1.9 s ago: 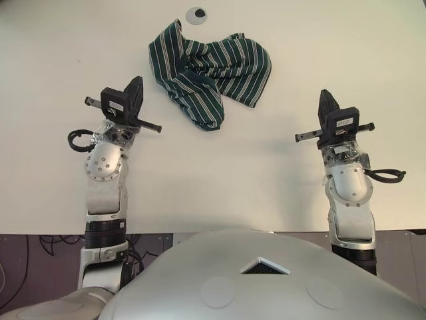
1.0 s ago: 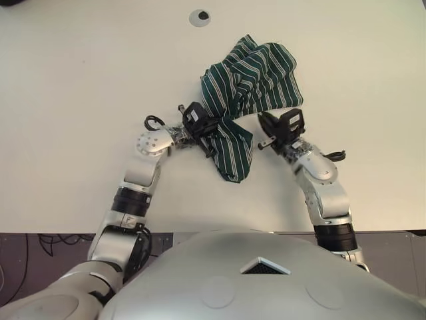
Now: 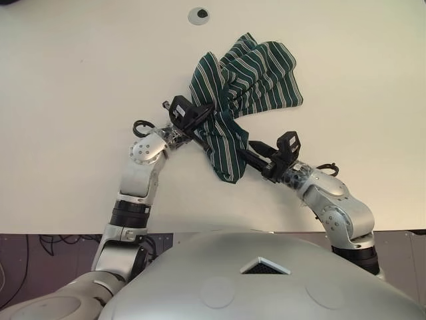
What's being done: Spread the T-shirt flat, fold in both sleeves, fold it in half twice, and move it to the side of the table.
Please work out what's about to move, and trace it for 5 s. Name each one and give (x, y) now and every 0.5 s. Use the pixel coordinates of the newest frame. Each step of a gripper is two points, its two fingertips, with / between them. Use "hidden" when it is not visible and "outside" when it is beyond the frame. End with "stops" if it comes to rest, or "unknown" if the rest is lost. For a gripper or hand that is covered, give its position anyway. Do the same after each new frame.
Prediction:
green striped T-shirt: (242, 99) (242, 97) (245, 99) (245, 109) (239, 117) (244, 110) (256, 91) (268, 72) (260, 47) (253, 22) (248, 51)
left gripper: (214, 105)/(215, 110) (192, 61)/(194, 65) (183, 43)/(187, 50) (195, 78)/(197, 95) (202, 135)/(199, 158) (202, 148)/(200, 166) (201, 93)/(200, 105) (200, 39)/(200, 44) outside outside outside
right gripper: (248, 142)/(238, 151) (253, 125)/(246, 131) (266, 121)/(263, 127) (283, 139)/(282, 145) (288, 150)/(286, 156) (303, 129)/(302, 135) (338, 70)/(336, 76) (373, 11)/(371, 17) outside outside outside

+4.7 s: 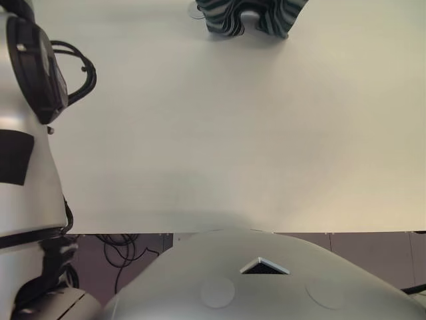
green striped T-shirt: (250, 12) (246, 78) (242, 130) (242, 129) (241, 129) (239, 126) (237, 124) (240, 123) (259, 124) stops
left gripper: outside outside (204, 181)/(203, 185) (208, 131)/(208, 136) (212, 81)/(213, 86) (199, 56)/(199, 60) (176, 48)/(177, 51) (156, 61)/(159, 66) (153, 146)/(159, 155) (173, 152)/(177, 159) (178, 161)/(180, 164)
right gripper: outside outside (289, 188)/(289, 192) (276, 144)/(274, 148) (262, 100)/(259, 103) (266, 79)/(264, 82) (269, 79)/(267, 82) (279, 79)/(276, 82) (309, 78)/(306, 80) (310, 78)/(308, 80) (317, 73)/(314, 76)

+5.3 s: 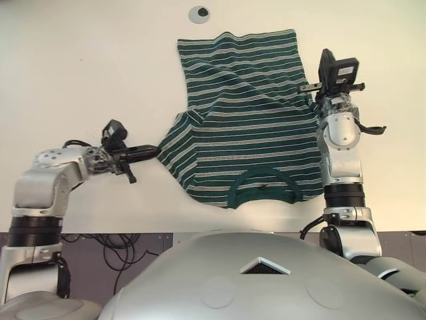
green striped T-shirt: (249, 123) (231, 122) (238, 122) (240, 123) (240, 123) (239, 123) (237, 123) (232, 121) stops
left gripper: (160, 148)/(161, 151) (140, 135)/(141, 139) (194, 153)/(194, 156) (210, 147)/(214, 154) (215, 128)/(220, 135) (212, 129)/(216, 137) (208, 144)/(211, 152) (202, 181)/(202, 185) (184, 159)/(186, 174) (154, 152)/(159, 174) (172, 159)/(172, 182)
right gripper: (327, 49)/(324, 50) (349, 48)/(346, 49) (336, 53)/(333, 54) (331, 151)/(316, 154) (339, 164)/(324, 166) (329, 154)/(321, 157) (310, 148)/(306, 151) (277, 147)/(274, 149) (291, 156)/(276, 170) (326, 166)/(304, 193) (280, 169)/(273, 199)

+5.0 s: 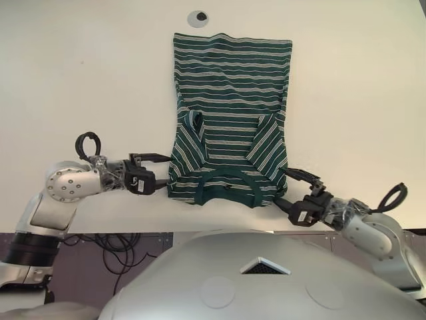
green striped T-shirt: (230, 121) (232, 119) (226, 155) (226, 140) (227, 121) (226, 106) (227, 103) (230, 102) (235, 125) (243, 132) (244, 133)
left gripper: (172, 159)/(172, 182) (183, 169)/(181, 177) (178, 225)/(177, 229) (182, 173)/(182, 179) (179, 111)/(179, 116) (173, 73)/(177, 79) (196, 107)/(197, 111) (200, 131)/(200, 134) (201, 113)/(201, 117) (195, 100)/(196, 107) (185, 148)/(187, 163)
right gripper: (280, 169)/(273, 199) (271, 175)/(272, 192) (277, 226)/(277, 231) (285, 163)/(284, 171) (284, 105)/(282, 111) (278, 80)/(273, 89) (273, 80)/(270, 85) (278, 88)/(276, 91) (260, 161)/(259, 164) (288, 160)/(281, 173) (312, 163)/(304, 185)

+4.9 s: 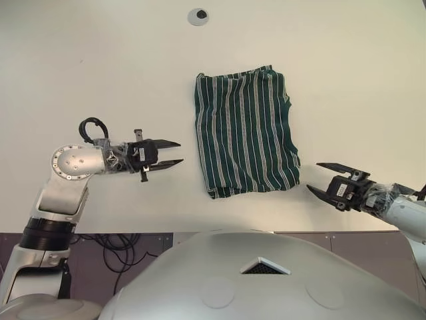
green striped T-shirt: (244, 133) (243, 133) (242, 135) (240, 154) (240, 145) (240, 122) (238, 118) (238, 117) (241, 112) (318, 109) (366, 110)
left gripper: (181, 145)/(184, 159) (201, 164)/(200, 180) (214, 178)/(211, 189) (204, 182)/(203, 190) (204, 139)/(205, 145) (209, 76)/(214, 81) (201, 67)/(206, 70) (190, 80)/(192, 83) (185, 82)/(187, 85) (182, 73)/(184, 75) (166, 69)/(169, 71)
right gripper: (315, 163)/(306, 185) (296, 160)/(293, 182) (279, 166)/(281, 183) (275, 193)/(277, 202) (278, 173)/(278, 180) (285, 127)/(281, 132) (268, 108)/(262, 112) (227, 99)/(223, 103) (232, 85)/(229, 88) (334, 90)/(332, 93) (378, 84)/(375, 86)

